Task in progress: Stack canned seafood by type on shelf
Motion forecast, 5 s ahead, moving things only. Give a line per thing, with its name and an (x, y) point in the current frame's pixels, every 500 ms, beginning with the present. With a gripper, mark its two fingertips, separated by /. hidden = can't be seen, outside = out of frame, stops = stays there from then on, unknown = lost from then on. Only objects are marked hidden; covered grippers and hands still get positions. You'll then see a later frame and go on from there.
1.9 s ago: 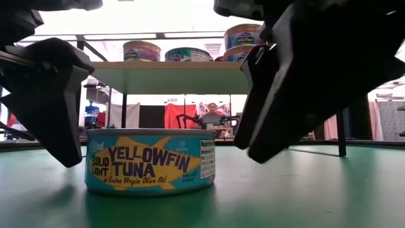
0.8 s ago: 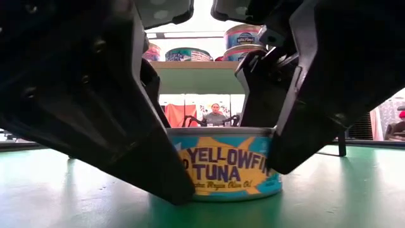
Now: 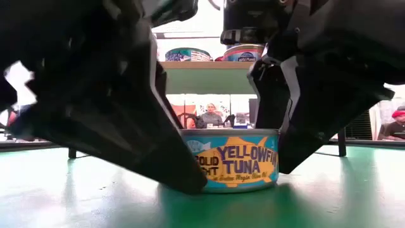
blue yellowfin tuna can: (219, 161) (232, 163) (247, 165) (239, 157) (148, 34) (123, 22) (122, 37) (131, 48) stops
left gripper: (199, 190)/(193, 163) (217, 197)/(213, 166) (254, 201)/(231, 168) (268, 185)/(218, 158) (128, 34)/(130, 43) (109, 19)/(112, 28) (125, 38)/(115, 42) (135, 50)/(119, 51) (132, 54)/(113, 53) (129, 38)/(115, 45) (119, 13)/(110, 32)
right gripper: (284, 172)/(261, 153) (303, 181)/(267, 157) (324, 187)/(273, 158) (308, 179)/(276, 153) outside outside (137, 12)/(146, 11) (132, 29)/(142, 32) (132, 35)/(143, 40) (140, 40)/(149, 45) (145, 42)/(153, 48)

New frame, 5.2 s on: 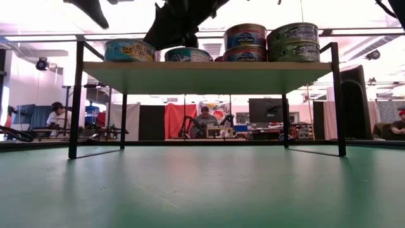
right gripper: (144, 43)/(153, 49) (145, 30)/(155, 34) (146, 23)/(156, 24) outside outside outside outside outside outside outside (197, 107)/(228, 97)

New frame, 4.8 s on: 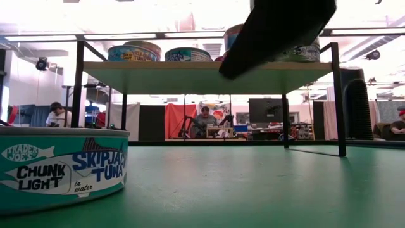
green skipjack tuna can: (49, 170) (49, 170) (54, 165) (68, 165) (92, 161) (74, 130) (50, 67) (100, 5) (157, 2) (172, 8) (181, 25)
left gripper: outside outside (9, 179)/(66, 161) (56, 191)/(89, 161) (89, 197)/(104, 158) (52, 157)/(80, 126) (13, 78)/(44, 67) (54, 0)/(73, 13) outside (179, 3)/(156, 10) (191, 24)/(160, 30)
right gripper: (225, 76)/(244, 68) (155, 153)/(204, 139) (129, 180)/(195, 165) (118, 196)/(184, 171) (90, 209)/(155, 174) (98, 191)/(154, 162) (110, 122)/(152, 122) outside outside outside (165, 8)/(178, 19)

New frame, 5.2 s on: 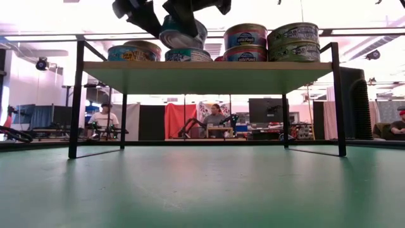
green skipjack tuna can: (184, 33) (193, 39) (195, 40) (190, 42) stops
left gripper: (194, 35)/(161, 38) (204, 42)/(173, 47) (192, 28)/(168, 37) (177, 28)/(153, 33) outside outside outside outside outside outside (0, 127)/(10, 117)
right gripper: (165, 8)/(178, 19) (175, 13)/(189, 32) (193, 27)/(202, 34) (185, 34)/(197, 38) outside outside outside outside outside outside outside

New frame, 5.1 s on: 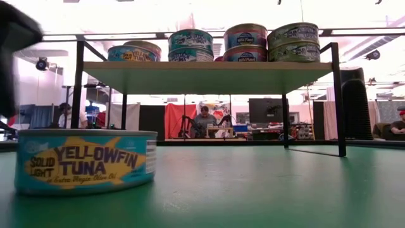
blue yellowfin tuna can: (132, 55) (132, 55) (132, 55) hidden hidden (133, 55) (133, 55) (133, 55) (135, 55) (130, 53) (125, 51)
green skipjack tuna can: (190, 41) (190, 41) hidden hidden hidden (191, 41) (191, 41) (191, 41) (191, 41) (194, 41) (209, 41)
blue yellowfin tuna can: (87, 162) (87, 162) (87, 162) (63, 152) (56, 152) (58, 44) (95, 5) (123, 29) (133, 37) (122, 28) (118, 25)
left gripper: (0, 127)/(10, 117) outside (3, 174)/(0, 155) (39, 170)/(40, 150) (84, 175)/(57, 152) (60, 44)/(66, 51) (101, 1)/(92, 10) (128, 31)/(113, 39) (139, 44)/(119, 48) (127, 33)/(115, 44) (118, 24)/(114, 41)
right gripper: outside outside (194, 170)/(244, 153) (146, 170)/(202, 160) (136, 176)/(187, 162) (185, 32)/(195, 25) outside (143, 22)/(154, 23) (138, 32)/(149, 38) (145, 42)/(152, 45) (145, 47)/(154, 51)

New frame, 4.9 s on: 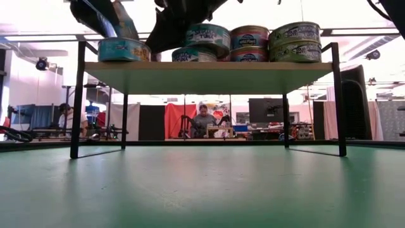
blue yellowfin tuna can: (125, 51) (124, 51) (125, 51) (128, 53) (128, 54) (129, 53) (128, 52) (128, 52) (125, 53) (122, 53) (115, 52)
green skipjack tuna can: (207, 41) (229, 57) (291, 124) (290, 123) (281, 123) (283, 123) (286, 123) (295, 123) (292, 124) (288, 124) (295, 124)
blue yellowfin tuna can: (118, 25) (118, 24) (123, 25) (129, 36) (125, 37) (128, 37) (123, 34) (132, 35) (127, 36) (123, 36) (116, 35)
left gripper: (118, 24)/(114, 42) (121, 24)/(112, 39) (129, 29)/(108, 35) (136, 42)/(113, 45) (132, 43)/(110, 47) (134, 41)/(113, 47) (130, 38)/(107, 45) (141, 38)/(113, 45) (135, 41)/(109, 48) (127, 40)/(104, 48) (113, 37)/(90, 46)
right gripper: (146, 48)/(154, 53) (143, 37)/(152, 41) (140, 16)/(149, 21) (127, 17)/(138, 21) (128, 27)/(140, 32) (130, 30)/(142, 35) (126, 27)/(140, 33) (132, 28)/(144, 34) (128, 30)/(142, 36) (125, 30)/(139, 36) (123, 29)/(138, 35)

